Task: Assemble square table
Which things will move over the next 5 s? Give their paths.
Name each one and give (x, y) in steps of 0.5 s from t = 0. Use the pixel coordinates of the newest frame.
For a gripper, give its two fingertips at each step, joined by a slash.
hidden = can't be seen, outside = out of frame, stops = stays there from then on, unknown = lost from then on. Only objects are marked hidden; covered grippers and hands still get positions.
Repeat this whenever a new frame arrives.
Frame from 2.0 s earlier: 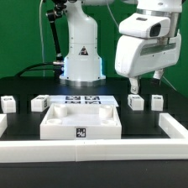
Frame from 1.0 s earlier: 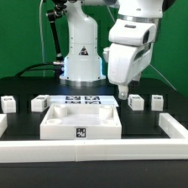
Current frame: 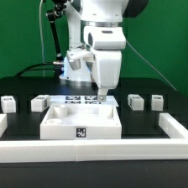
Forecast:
white square tabletop: (81, 121) (81, 121) (81, 121) (81, 121) (84, 122) (87, 122) (95, 123) (120, 126) (125, 127) (131, 128) (134, 129)
gripper: (100, 101)/(94, 91) (96, 102)/(91, 92) (87, 111)/(85, 101) (89, 117)/(87, 106) (88, 114)/(87, 110) (87, 113)/(87, 111) (95, 113)/(95, 112) (119, 117)/(119, 116) (129, 120)/(128, 119) (131, 123)/(129, 118) (129, 120)/(126, 109)

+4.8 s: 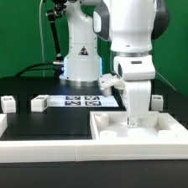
gripper: (131, 124)/(128, 116) (128, 108)/(129, 99) (134, 103)/(137, 95) (131, 100)/(145, 94) (132, 100)/(154, 95) (139, 97)/(164, 95) (143, 97)/(168, 96) (146, 97)/(171, 97) (147, 97)/(172, 95) (146, 97)/(171, 96) (146, 98)/(171, 98)

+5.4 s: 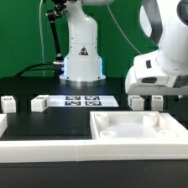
white table leg: (157, 103) (157, 103) (157, 103) (157, 103) (157, 103) (158, 103) (158, 98) (156, 86) (152, 77) (149, 76) (149, 79)
gripper: (150, 101)/(174, 100) (149, 103)/(173, 103) (149, 105)/(173, 105) (149, 108)/(173, 108) (148, 107)/(171, 107) (154, 107)/(164, 107) (154, 103)/(165, 103) (149, 83)/(161, 83) (147, 83)/(158, 82) (145, 79)/(157, 77) (143, 77)/(156, 75)

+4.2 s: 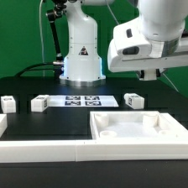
white table leg: (150, 74) (149, 77) (149, 81) (148, 84) (149, 84) (154, 90) (158, 94) (163, 98) (165, 101) (168, 104) (170, 107)
gripper: (144, 77)/(156, 76) (146, 81)/(158, 80) (145, 77)/(158, 75) (143, 77)/(156, 75) (142, 74)/(156, 72) (149, 81)/(163, 78) (147, 83)/(162, 81) (156, 85)/(171, 83) (160, 86)/(174, 85) (163, 88)/(176, 87) (165, 93)/(179, 92)

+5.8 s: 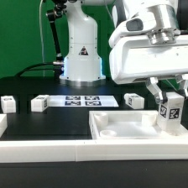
gripper: (165, 102)/(179, 100) (165, 104)/(179, 103) (157, 105)/(186, 102) (157, 105)/(186, 101) (158, 99)/outside (164, 102)/outside (164, 102)/outside (159, 103)/outside (158, 104)/outside (153, 107)/(184, 102) (162, 105)/(176, 103)

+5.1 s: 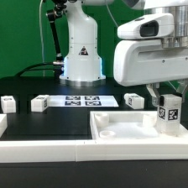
gripper: (161, 105)/(175, 103) (161, 105)/(176, 103) (160, 105)/(176, 104) (163, 104)/(178, 105) (167, 104)/(179, 106) (161, 101)/outside (157, 103)/outside (157, 106)/outside (158, 107)/(185, 101) (165, 105)/(177, 102) (163, 105)/(178, 103)

